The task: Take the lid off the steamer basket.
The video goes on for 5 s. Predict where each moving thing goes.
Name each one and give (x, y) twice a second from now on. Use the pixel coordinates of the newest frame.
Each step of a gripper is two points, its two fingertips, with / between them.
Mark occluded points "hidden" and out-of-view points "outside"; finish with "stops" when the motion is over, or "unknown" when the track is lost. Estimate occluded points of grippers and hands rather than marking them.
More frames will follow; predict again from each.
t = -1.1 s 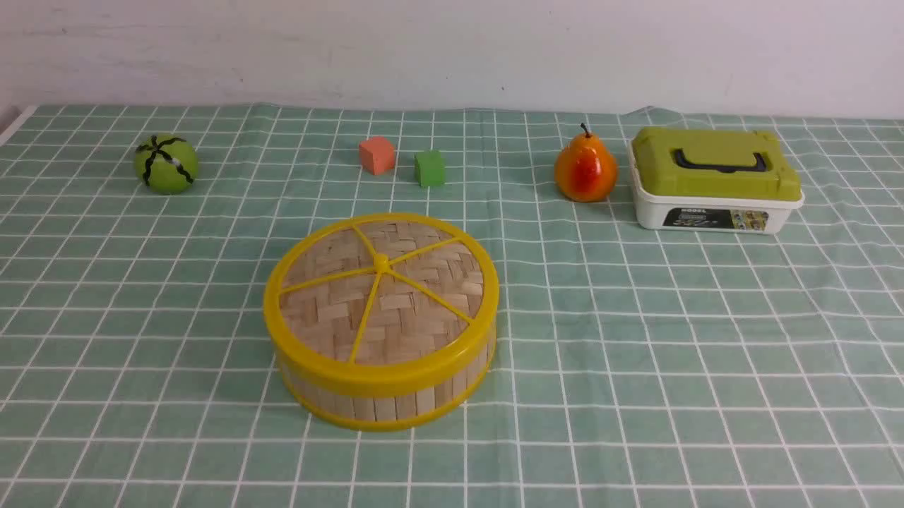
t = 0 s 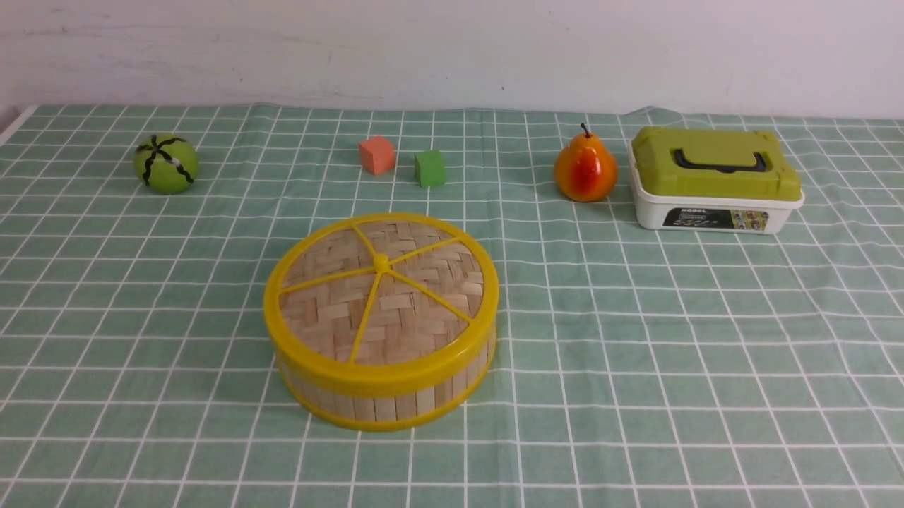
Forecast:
woven steamer lid with yellow rim: (381, 302) (381, 302) (381, 302) (381, 302) (381, 302) (381, 302) (381, 302) (381, 302) (377, 302) (349, 258) (245, 260)
robot's left gripper: outside outside (41, 494)/(18, 468) (47, 358)/(47, 358) (242, 335)/(242, 335) (348, 250)/(369, 249) (363, 264)/(403, 265) (384, 260)/(398, 260) (382, 259)/(395, 259) (369, 213)/(382, 214) (256, 154)/(271, 154)

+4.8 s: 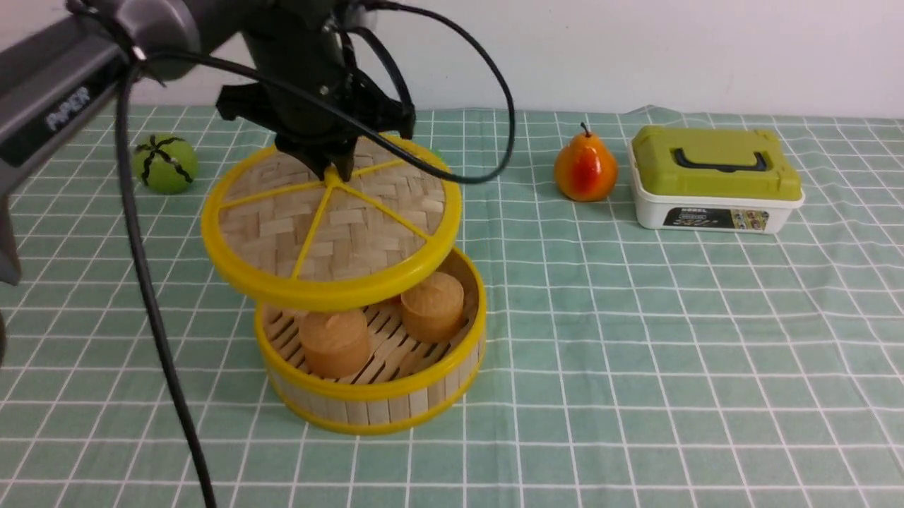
woven steamer lid with yellow rim: (332, 222) (72, 337) (120, 402) (189, 388) stops
bamboo steamer basket: (373, 329) (373, 329) (373, 329) (419, 321) stops
round brown bun: (336, 339) (336, 339) (336, 339) (385, 332) stops
round brown bun: (434, 306) (434, 306) (434, 306) (478, 300) stops
brown bun with pale filling: hidden (383, 270) (383, 270) (424, 264) stops
robot's left gripper: (338, 170)/(352, 171) (65, 280)/(82, 277) (119, 353)/(134, 349) (195, 344)/(209, 341) (148, 295)/(195, 288) (201, 301)/(201, 301) (169, 384)/(169, 384) (145, 383)/(145, 383) (76, 466)/(76, 466) outside outside

